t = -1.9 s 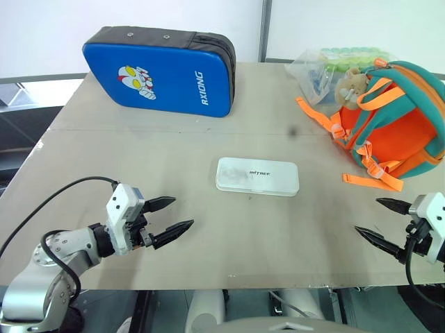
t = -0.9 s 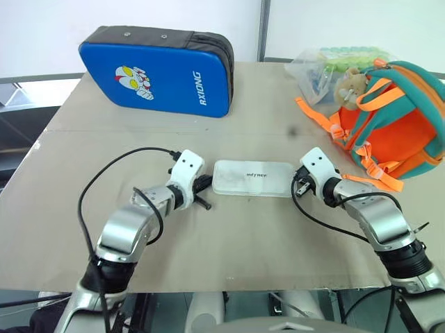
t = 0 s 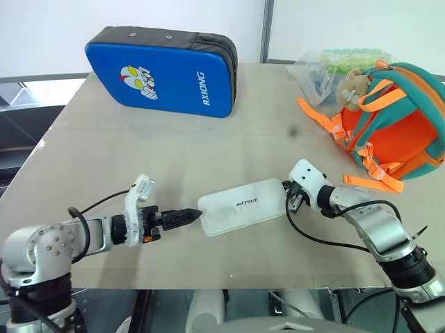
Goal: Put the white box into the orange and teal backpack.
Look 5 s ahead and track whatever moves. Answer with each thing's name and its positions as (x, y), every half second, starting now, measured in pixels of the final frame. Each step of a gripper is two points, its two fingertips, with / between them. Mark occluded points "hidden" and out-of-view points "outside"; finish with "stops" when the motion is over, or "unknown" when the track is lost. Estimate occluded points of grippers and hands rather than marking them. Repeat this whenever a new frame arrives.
white plastic box: (243, 207) (251, 205) (254, 204) (251, 206) (249, 209) (242, 210) (231, 202) (227, 163) (209, 138) (176, 111) (139, 122)
orange and teal backpack: (391, 122) (391, 122) (391, 122) (391, 122) (391, 122) (391, 122) (391, 122) (391, 121) (380, 116) (292, 128) (272, 133)
beige plush zipper charm: (351, 89) (351, 89) (351, 89) (351, 89) (351, 89) (351, 89) (351, 89) (351, 89) hidden (224, 138) (234, 145)
left gripper: (197, 214)/(202, 212) (209, 208)/(215, 205) (213, 205)/(219, 201) (212, 206)/(217, 202) (219, 213)/(225, 209) (228, 215)/(234, 211) (221, 207)/(226, 203) (217, 171)/(222, 166) (204, 147)/(207, 142) (174, 125)/(176, 118) (135, 138)/(139, 132)
right gripper: (282, 182)/(284, 187) (290, 179)/(291, 184) (292, 179)/(293, 184) (291, 181)/(292, 186) (288, 185)/(290, 189) (283, 187)/(284, 191) (302, 170)/(291, 181) (347, 118)/(335, 128) (330, 94)/(325, 99) (273, 120)/(274, 124) (266, 143)/(268, 146)

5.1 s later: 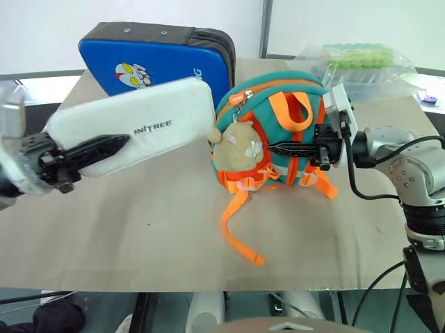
orange and teal backpack: (272, 134) (279, 137) (288, 142) (281, 135) (273, 130) (271, 127) (269, 123) (275, 117) (293, 115) (291, 119) (290, 123)
beige plush zipper charm: (236, 146) (241, 153) (247, 160) (241, 145) (244, 133) (220, 117) (197, 106) (194, 153) (211, 151) (218, 156) (224, 162)
left gripper: (127, 142)/(131, 137) (189, 143)/(193, 142) (256, 136)/(259, 142) (237, 139)/(241, 143) (238, 146)/(242, 148) (215, 129)/(218, 130) (192, 118)/(195, 119) (191, 159)/(193, 161) (207, 157)/(209, 160) (178, 176)/(188, 185) (148, 195)/(168, 211)
right gripper: (267, 147)/(270, 150) (266, 152)/(268, 155) (264, 157)/(266, 161) (262, 142)/(264, 146) (261, 131)/(263, 134) (273, 115)/(275, 118) (283, 101)/(284, 105) (310, 103)/(311, 107) (330, 110)/(330, 114) (364, 145)/(353, 161) (398, 180)/(375, 209)

